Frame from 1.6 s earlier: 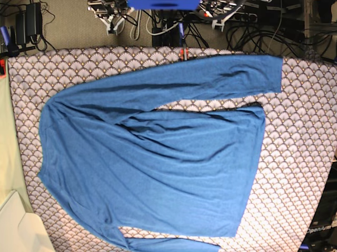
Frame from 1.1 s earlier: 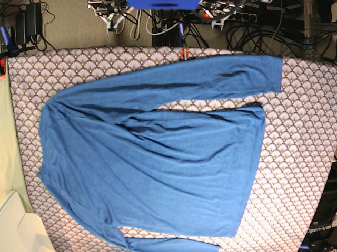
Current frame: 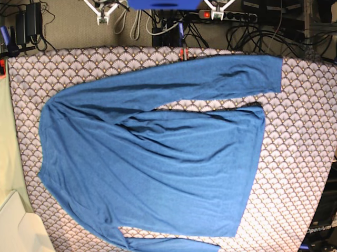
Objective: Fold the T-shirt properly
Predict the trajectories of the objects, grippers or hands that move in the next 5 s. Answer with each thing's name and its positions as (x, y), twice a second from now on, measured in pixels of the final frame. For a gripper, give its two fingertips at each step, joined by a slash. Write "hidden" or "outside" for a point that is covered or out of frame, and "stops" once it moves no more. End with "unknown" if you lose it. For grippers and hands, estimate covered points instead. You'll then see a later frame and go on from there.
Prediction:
robot's left gripper: outside outside (235, 14)/(234, 13) (251, 30)/(239, 28) (272, 47)/(248, 48) (297, 54)/(278, 60) (294, 57)/(276, 64) (292, 60)/(274, 68) (280, 67)/(262, 72) (280, 65)/(263, 71) (271, 67)/(270, 67)
robot's right gripper: (111, 3)/(111, 3) (103, 5)/(102, 5) (93, 27)/(91, 27) (91, 38)/(81, 40) (88, 58)/(74, 59) (85, 65)/(70, 67) (84, 65)/(70, 67) (84, 64)/(70, 66) (84, 62)/(70, 64) (84, 63)/(70, 64) (81, 75)/(67, 77)

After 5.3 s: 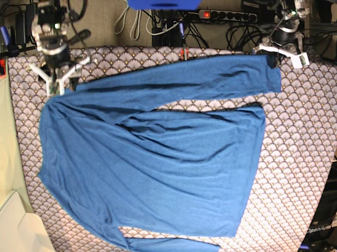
blue long-sleeved T-shirt: (154, 152) (154, 152) (154, 153) (154, 153) (153, 155) (152, 159) (151, 163) (150, 166) (150, 168) (150, 169) (150, 171)
robot's left gripper: (271, 67)/(270, 67) (271, 67)/(270, 67) (271, 68)/(270, 69) (271, 68)/(270, 69) (271, 68)/(270, 69) (274, 82)/(273, 82) (292, 108)/(291, 108) (288, 132)/(287, 133) (282, 139)/(281, 140) (272, 140)/(271, 140) (269, 138)/(268, 138)
robot's right gripper: (74, 90)/(61, 91) (59, 100)/(42, 98) (66, 100)/(48, 97) (70, 101)/(52, 98) (62, 99)/(61, 98) (62, 99)/(61, 99) (58, 101)/(57, 101) (56, 105)/(55, 105) (56, 105)/(55, 105) (53, 120)/(52, 119) (52, 137)/(51, 137)

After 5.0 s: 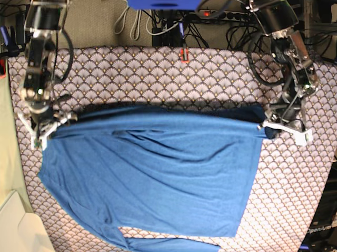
robot's left gripper: (269, 138)/(268, 138) (269, 143)/(268, 144) (267, 144)/(266, 144) (265, 138)/(258, 143) (270, 126)/(250, 136) (262, 121)/(241, 132) (259, 116)/(239, 127) (248, 117)/(242, 121) (254, 116)/(253, 116) (258, 119)/(257, 120) (266, 131)/(265, 132)
robot's right gripper: (52, 137)/(51, 137) (44, 145)/(43, 145) (45, 145)/(44, 145) (46, 141)/(45, 140) (46, 141)/(45, 140) (47, 140)/(46, 140) (47, 140)/(46, 140) (48, 137)/(47, 136) (52, 126)/(51, 126) (54, 113)/(53, 113) (52, 123)/(51, 123)

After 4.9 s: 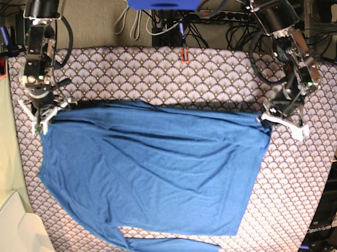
blue long-sleeved T-shirt: (148, 168) (146, 177) (144, 183) (144, 187) (144, 190) stops
robot's left gripper: (265, 127)/(264, 128) (267, 149)/(266, 149) (261, 161)/(260, 161) (255, 172)/(254, 173) (260, 180)/(259, 181) (255, 193)/(254, 193) (253, 192)/(252, 193) (257, 190)/(251, 195) (263, 186)/(249, 197) (270, 157)/(254, 169) (262, 158)/(244, 167)
robot's right gripper: (52, 122)/(51, 122) (49, 137)/(48, 137) (50, 149)/(49, 149) (52, 164)/(51, 164) (46, 164)/(45, 164) (46, 167)/(46, 167) (47, 167)/(46, 167) (52, 170)/(52, 170) (50, 171)/(43, 171) (46, 153)/(31, 153) (54, 149)/(38, 149)

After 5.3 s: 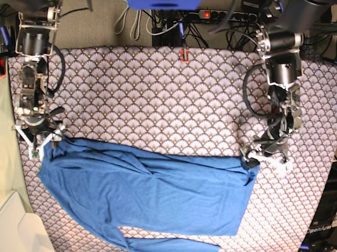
robot's left gripper: (262, 158)/(244, 168) (260, 164)/(243, 174) (255, 169)/(254, 170) (258, 174)/(257, 174) (257, 174)/(257, 174) (258, 175)/(258, 175) (264, 184)/(264, 184) (259, 193)/(258, 194) (259, 192)/(258, 192) (258, 203)/(251, 208) (259, 198)/(252, 203)
robot's right gripper: (57, 145)/(40, 145) (59, 145)/(42, 145) (58, 142)/(42, 142) (60, 144)/(41, 144) (67, 138)/(49, 138) (57, 143)/(56, 143) (50, 143)/(49, 143) (51, 140)/(50, 140) stops

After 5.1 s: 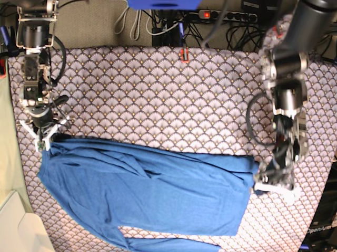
blue long-sleeved T-shirt: (143, 190) (143, 190) (143, 190) (143, 190) (143, 190) (143, 189) (143, 185) (141, 171) (138, 159) (136, 150) (135, 144)
robot's left gripper: (263, 190)/(255, 195) (269, 169)/(249, 179) (263, 167)/(242, 177) (260, 166)/(241, 174) (254, 166)/(250, 168) (253, 169)/(252, 169) (264, 164)/(263, 165) (277, 147)/(276, 147) (275, 130)/(274, 131) (274, 115)/(273, 116) (285, 105)/(284, 105)
robot's right gripper: (54, 140)/(53, 140) (54, 140)/(53, 140) (54, 140)/(53, 140) (54, 140)/(53, 140) (53, 140)/(52, 140) (53, 141)/(52, 141) (48, 127)/(47, 128) (42, 115)/(41, 115) (44, 99)/(43, 99) (45, 87)/(44, 87) (38, 82)/(36, 82)

